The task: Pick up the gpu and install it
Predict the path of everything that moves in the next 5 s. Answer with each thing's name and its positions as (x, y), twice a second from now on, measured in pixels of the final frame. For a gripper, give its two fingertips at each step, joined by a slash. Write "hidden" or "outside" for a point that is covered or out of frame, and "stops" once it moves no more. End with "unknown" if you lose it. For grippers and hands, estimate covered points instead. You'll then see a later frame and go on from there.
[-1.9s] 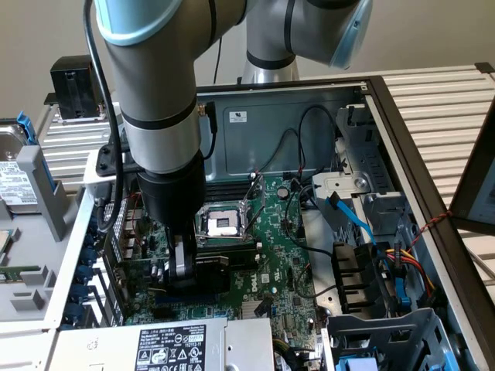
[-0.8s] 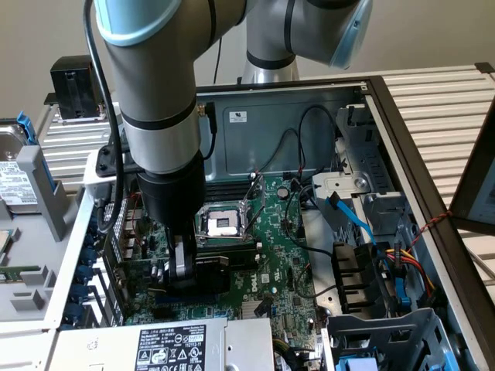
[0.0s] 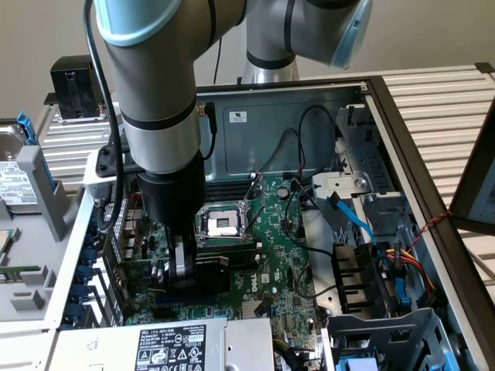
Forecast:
black robot gripper: (186, 290)/(186, 279) (186, 290)/(186, 279) (186, 290)/(186, 280) (186, 291)/(186, 280) (186, 291)/(186, 281) (185, 293)/(185, 280) (184, 294)/(184, 280) (184, 296)/(184, 274) (183, 297)/(183, 265) (182, 288)/(182, 254) (181, 280)/(181, 246)

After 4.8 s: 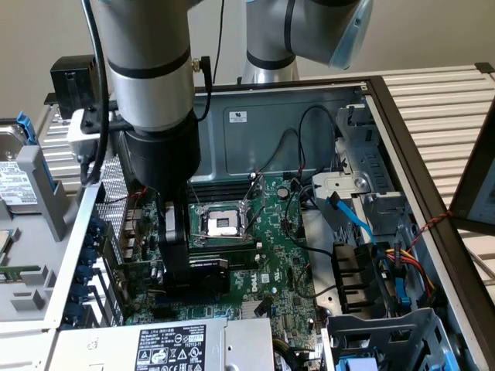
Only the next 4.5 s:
black robot gripper: (182, 282)/(181, 248) (181, 277)/(180, 243) (180, 271)/(179, 238) (178, 266)/(178, 235) (178, 260)/(177, 239) (177, 254)/(177, 243) (173, 252)/(173, 245) (168, 253)/(168, 248) (163, 256)/(164, 250) (164, 259)/(165, 254)

